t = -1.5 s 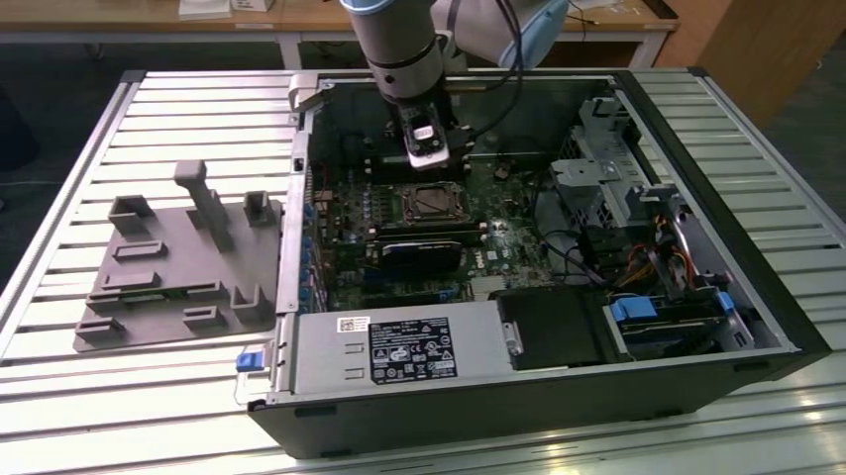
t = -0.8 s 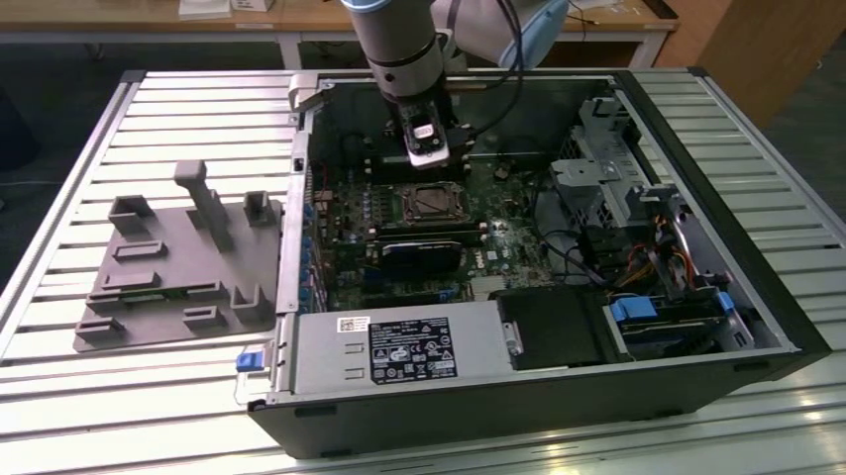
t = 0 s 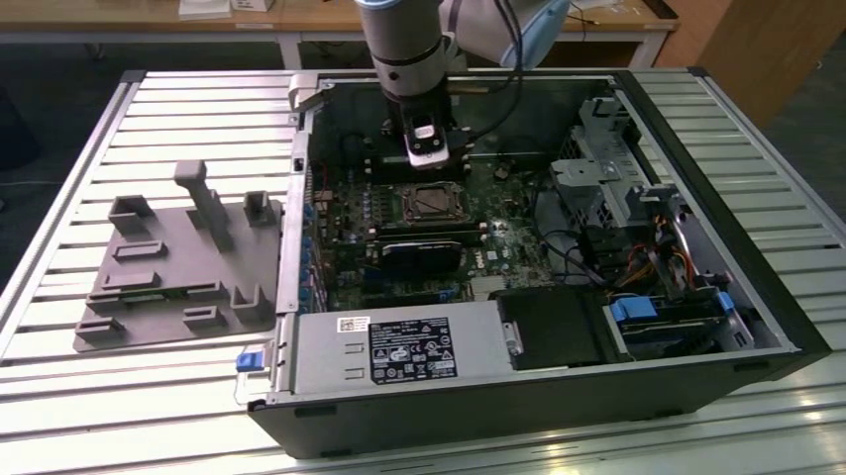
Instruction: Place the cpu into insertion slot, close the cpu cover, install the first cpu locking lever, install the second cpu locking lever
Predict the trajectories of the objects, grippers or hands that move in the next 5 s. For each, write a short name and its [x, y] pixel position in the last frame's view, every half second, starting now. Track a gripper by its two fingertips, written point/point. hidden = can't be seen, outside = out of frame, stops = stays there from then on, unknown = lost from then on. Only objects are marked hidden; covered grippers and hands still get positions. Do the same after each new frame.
gripper: [435, 178]/[434, 178] [431, 182]/[430, 182] [429, 187]/[429, 187] [428, 191]/[428, 191] stops

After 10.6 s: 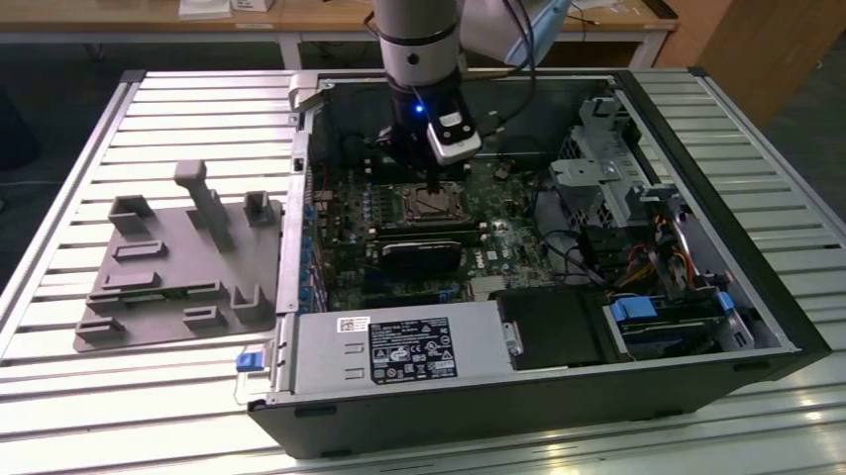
gripper: [435, 193]/[435, 193] [435, 196]/[435, 196] [436, 198]/[436, 198] [436, 202]/[436, 202] [437, 205]/[437, 205] [437, 208]/[437, 208] [436, 210]/[436, 210] [433, 212]/[433, 212] [431, 215]/[431, 215] stops

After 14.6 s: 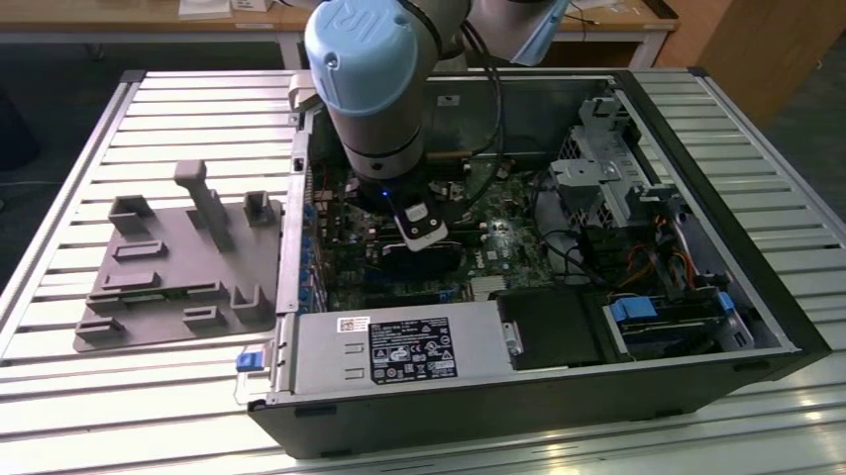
gripper: [405, 224]/[405, 224] [405, 222]/[405, 222] [405, 218]/[405, 218] [405, 215]/[405, 215] [408, 215]/[408, 215] [413, 215]/[413, 215] [421, 215]/[421, 215] [429, 214]/[429, 214] stops

